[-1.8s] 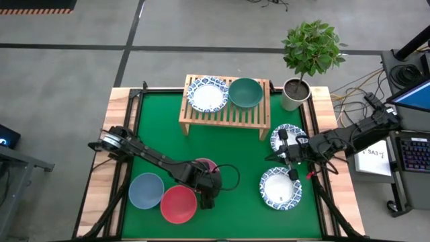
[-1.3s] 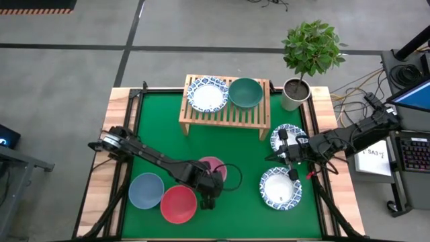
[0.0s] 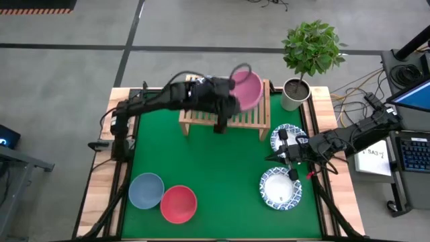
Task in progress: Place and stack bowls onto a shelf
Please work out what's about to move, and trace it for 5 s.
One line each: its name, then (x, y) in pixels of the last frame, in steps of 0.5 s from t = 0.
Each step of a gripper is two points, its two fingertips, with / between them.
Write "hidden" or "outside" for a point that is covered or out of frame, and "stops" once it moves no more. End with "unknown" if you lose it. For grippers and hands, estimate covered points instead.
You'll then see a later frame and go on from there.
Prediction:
robot's left gripper: (241, 109)/(241, 109) (242, 100)/(242, 100) (242, 96)/(242, 101) (253, 84)/(254, 90) (256, 94)/(256, 96) (248, 94)/(249, 97) (243, 95)/(243, 98) (239, 95)/(239, 98) (253, 100)/(253, 102) stops

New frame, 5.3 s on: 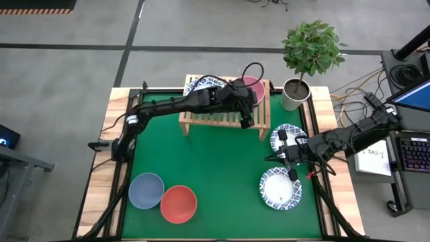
blue and white patterned paper bowl: (290, 143) (290, 143) (290, 143) (290, 143) (290, 143) (290, 143) (290, 143) (285, 145) (256, 152) (218, 133) (206, 96)
robot's left gripper: (257, 103)/(257, 105) (245, 125)/(246, 127) (218, 152)/(218, 155) (201, 158)/(201, 160) (201, 156)/(201, 158) (201, 153)/(201, 155) (201, 153)/(201, 156) (201, 154)/(202, 156) (202, 166)/(202, 168) (194, 171)/(194, 173) (186, 168)/(186, 171)
robot's right gripper: (264, 160)/(264, 160) (263, 161)/(263, 161) (255, 166)/(255, 166) (270, 165)/(270, 165) (274, 156)/(275, 154) (275, 153)/(280, 149) (272, 153)/(276, 149) (276, 152)/(276, 152) (257, 168)/(257, 167) (227, 145)/(227, 144) (208, 107)/(208, 107)

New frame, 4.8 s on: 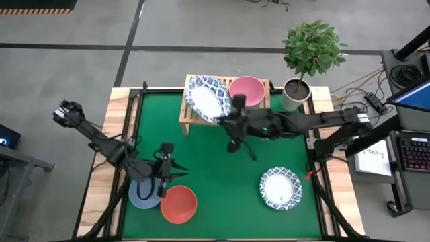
blue and white patterned paper bowl: (208, 99) (204, 91) (202, 92) (205, 93) stops
robot's left gripper: (189, 171)/(189, 173) (184, 167)/(184, 169) (184, 165)/(184, 168) (185, 165)/(184, 168) (185, 165)/(184, 168) (185, 165)/(184, 168) (186, 166)/(186, 168) (194, 172)/(194, 174) (197, 183)/(197, 185) (182, 215)/(184, 222) (182, 219)/(183, 227)
robot's right gripper: (213, 118)/(213, 118) (204, 101)/(204, 101) (204, 104)/(205, 100) (206, 110)/(207, 106) (203, 105)/(203, 105) (203, 111)/(203, 111) (233, 150)/(233, 150) (254, 172)/(254, 172) (265, 168)/(265, 168) stops

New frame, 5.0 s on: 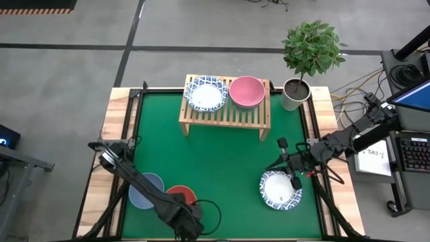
red bowl: (179, 204) (179, 205) (212, 182) (228, 131) (242, 89) (242, 82) (241, 75) (245, 81) (248, 86) stops
robot's left gripper: (182, 219)/(183, 227) (180, 224)/(180, 225) (208, 203)/(208, 203) (233, 139)/(233, 139) (240, 105)/(240, 105) (242, 96)/(242, 96) (242, 91)/(242, 93) (241, 88)/(242, 96) (228, 112)/(229, 121) (218, 154)/(217, 162) (215, 162)/(213, 170)
robot's right gripper: (266, 170)/(266, 170) (266, 170)/(266, 170) (266, 170)/(266, 170) (266, 170)/(266, 170) (265, 170)/(265, 170) (265, 170)/(265, 170) (265, 170)/(265, 170) (265, 170)/(265, 170) (265, 168)/(265, 168) (261, 140)/(261, 140) (247, 121)/(247, 121)

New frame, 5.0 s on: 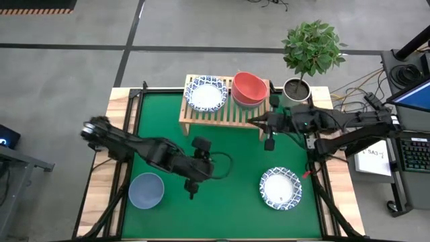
robot's left gripper: (215, 162)/(213, 170) (203, 153)/(203, 162) (198, 152)/(198, 161) (198, 152)/(198, 161) (198, 152)/(198, 161) (198, 152)/(198, 161) (198, 152)/(197, 161) (198, 152)/(197, 161) (198, 152)/(197, 161) (199, 154)/(199, 163) (170, 182)/(174, 187)
robot's right gripper: (247, 121)/(247, 121) (234, 104)/(234, 104) (231, 86)/(231, 86) (233, 89)/(233, 89) (230, 76)/(230, 76) (233, 73)/(233, 73) (238, 73)/(238, 73) (239, 74)/(239, 74) (244, 77)/(244, 77) (253, 94)/(253, 94) (258, 144)/(258, 144)

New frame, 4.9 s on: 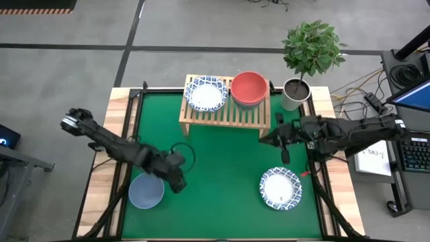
blue bowl: (146, 191) (146, 191) (146, 191) (168, 178) (221, 142) (244, 100) (244, 81) (251, 85) stops
robot's left gripper: (182, 172)/(185, 177) (159, 194)/(164, 200) (161, 193)/(166, 198) (169, 201)/(169, 201) (220, 180)/(220, 180) (241, 105)/(241, 105) (246, 98)/(246, 99) (247, 90)/(248, 95) (243, 89)/(245, 95) (242, 90)/(243, 94) (228, 137)/(228, 141)
robot's right gripper: (258, 140)/(258, 140) (256, 148)/(256, 148) (257, 150)/(257, 150) (262, 166)/(262, 166) (270, 168)/(270, 168) (274, 166)/(274, 166) (274, 166)/(274, 166) (274, 166)/(274, 166) (274, 166)/(274, 166) (274, 165)/(274, 165) (260, 170)/(260, 170)

